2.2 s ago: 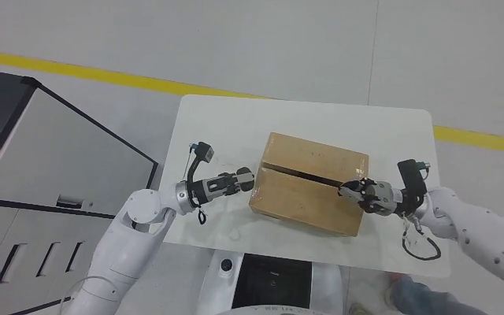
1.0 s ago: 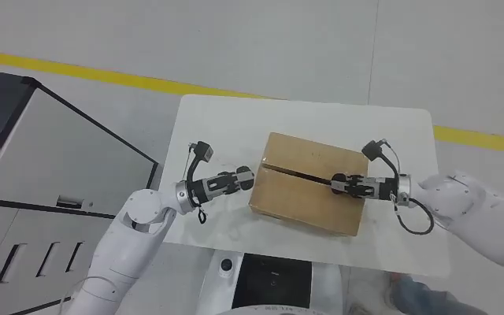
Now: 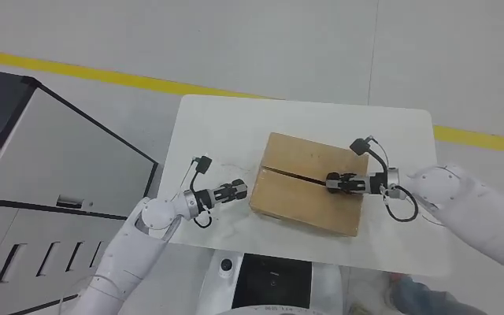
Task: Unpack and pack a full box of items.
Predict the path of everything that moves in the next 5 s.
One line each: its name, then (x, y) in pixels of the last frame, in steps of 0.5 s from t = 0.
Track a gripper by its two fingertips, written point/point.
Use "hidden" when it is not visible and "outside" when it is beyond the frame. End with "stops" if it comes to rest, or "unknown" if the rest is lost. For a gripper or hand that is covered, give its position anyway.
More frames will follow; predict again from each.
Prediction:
robot's left gripper: (248, 185)/(248, 185) (256, 194)/(256, 194) (257, 187)/(257, 187) (247, 192)/(259, 185) (246, 192)/(258, 184) (238, 192)/(245, 177) (249, 192)/(254, 170) (251, 178)/(242, 154) (238, 180)/(231, 157) (250, 193)/(241, 166) (253, 172)/(235, 145)
robot's right gripper: (324, 184)/(324, 184) (329, 182)/(329, 182) (329, 182)/(329, 182) (329, 182)/(329, 182) (328, 183)/(331, 181) (333, 183)/(337, 172) (359, 179)/(349, 163) (374, 182)/(358, 165) (372, 184)/(354, 168) (368, 183)/(351, 170) (364, 187)/(347, 174)

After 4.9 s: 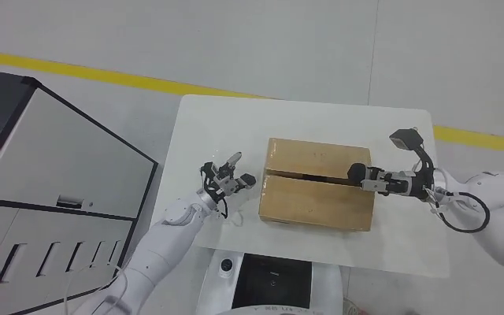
clear tape strip: (242, 169) (242, 169) (242, 169) (245, 167) (249, 164) stops
robot's left gripper: (254, 178)/(239, 151) (251, 187)/(238, 158) (258, 193)/(242, 160) (262, 177)/(235, 146) (251, 167)/(220, 140) (262, 177)/(235, 147) (260, 160)/(227, 133) (256, 163)/(219, 138) stops
robot's right gripper: (364, 187)/(348, 173) (362, 187)/(347, 174) (362, 186)/(347, 174) (360, 189)/(345, 177) (358, 189)/(343, 177) (358, 188)/(343, 177) (356, 191)/(342, 179) (355, 195)/(340, 182) stops

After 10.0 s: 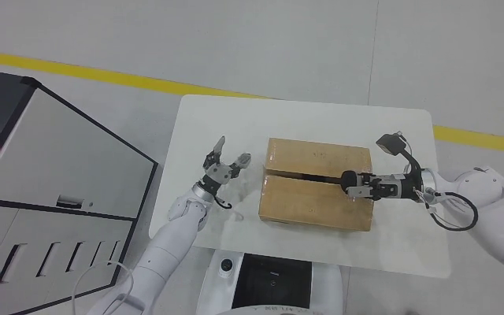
clear tape strip: (250, 158) (250, 161) (250, 163) (250, 163) (250, 163) (250, 162) (251, 160) (261, 159) (270, 158) (282, 159) (291, 162)
robot's left gripper: (251, 156)/(221, 135) (252, 163)/(221, 138) (252, 163)/(221, 138) (252, 163)/(221, 138) (252, 163)/(221, 138) (252, 163)/(221, 138) (243, 154)/(212, 136) (249, 139)/(248, 139) (280, 148)/(279, 147) (291, 156)/(268, 129) (308, 156)/(287, 125)
robot's right gripper: (349, 194)/(341, 181) (347, 195)/(340, 180) (348, 196)/(341, 180) (346, 182)/(334, 176) (350, 176)/(341, 179) (344, 175)/(338, 181) (336, 176)/(333, 181) (334, 175)/(331, 180) (338, 174)/(334, 180) stops

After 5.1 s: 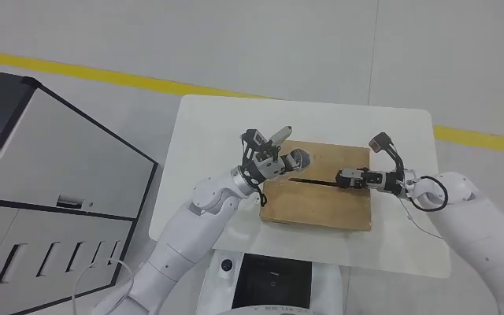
clear tape strip: (293, 162) (297, 164) (302, 166) (306, 165) (306, 168) (306, 177) stops
robot's left gripper: (308, 156)/(287, 125) (308, 156)/(287, 125) (318, 161)/(304, 136) (329, 152)/(329, 151) (336, 153)/(336, 153) (336, 169)/(336, 151) (318, 156)/(310, 137) (275, 150)/(259, 131) (300, 164)/(282, 141) (262, 151)/(241, 131) (273, 166)/(254, 145)
robot's right gripper: (342, 172)/(337, 178) (344, 175)/(339, 181) (342, 177)/(336, 183) (347, 176)/(333, 185) (365, 167)/(337, 184) (387, 163)/(347, 182) (391, 158)/(355, 178) (389, 171)/(369, 187) (368, 165)/(354, 183) (354, 168)/(338, 179) (343, 165)/(337, 176)

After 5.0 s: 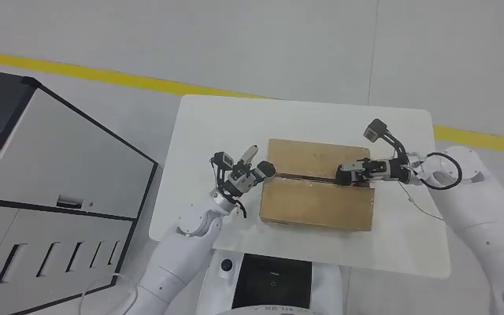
robot's left gripper: (273, 166)/(254, 145) (286, 172)/(271, 150) (283, 173)/(267, 151) (284, 172)/(269, 150) (298, 176)/(284, 152) (318, 176)/(322, 158) (322, 177)/(338, 166) (334, 187)/(357, 174) (333, 173)/(367, 159) (333, 174)/(371, 161) (350, 182)/(388, 170)
robot's right gripper: (343, 165)/(337, 176) (381, 159)/(365, 171) (334, 180)/(327, 187) (359, 168)/(355, 178) (395, 157)/(379, 167) (430, 155)/(406, 166) (428, 159)/(405, 169) (419, 159)/(399, 170) (417, 159)/(400, 172) (416, 158)/(400, 172) (434, 152)/(412, 168)

